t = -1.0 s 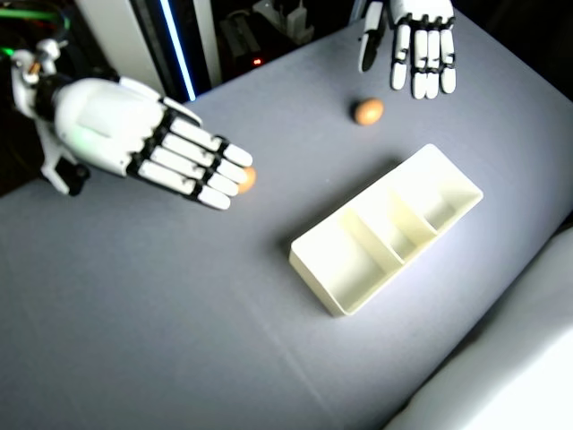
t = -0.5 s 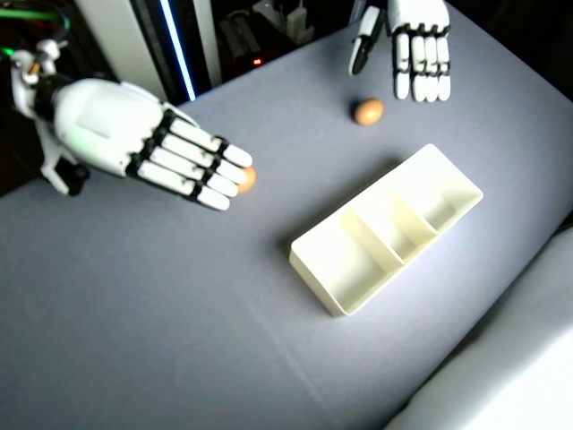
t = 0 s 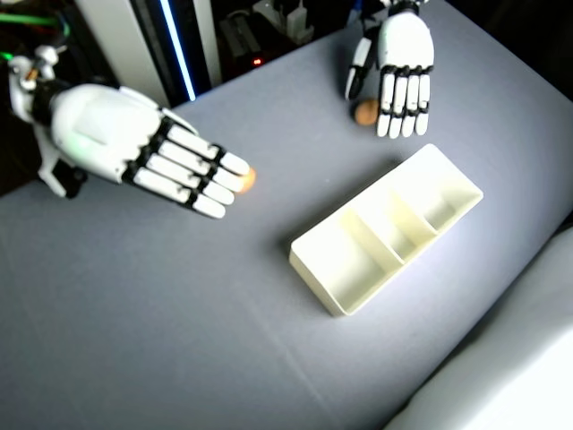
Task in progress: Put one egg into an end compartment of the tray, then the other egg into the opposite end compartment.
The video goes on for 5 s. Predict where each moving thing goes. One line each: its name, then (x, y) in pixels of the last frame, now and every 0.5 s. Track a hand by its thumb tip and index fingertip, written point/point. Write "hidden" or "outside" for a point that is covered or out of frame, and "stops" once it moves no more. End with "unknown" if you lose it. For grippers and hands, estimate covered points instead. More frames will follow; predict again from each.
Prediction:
brown egg: (368, 111) (392, 108) (417, 104) (437, 111) (440, 158) (432, 211) (439, 211) stops
left robot hand: (196, 133)/(246, 169) (196, 134)/(246, 171) (197, 135)/(245, 172) (197, 136)/(244, 173) (197, 136)/(244, 174) (197, 128)/(249, 158) (213, 154)/(271, 168) (232, 173)/(268, 189) (245, 163)/(279, 173) (315, 186)/(349, 197) (337, 251)/(390, 272)
right robot hand: (349, 98)/(382, 134) (374, 100)/(405, 130) (399, 103)/(428, 125) (419, 113)/(448, 130) (421, 155)/(452, 178) (409, 136)/(481, 175) (415, 85)/(463, 103) (418, 60)/(470, 66) (415, 49)/(467, 55) (406, 56)/(451, 70) (398, 59)/(445, 73)

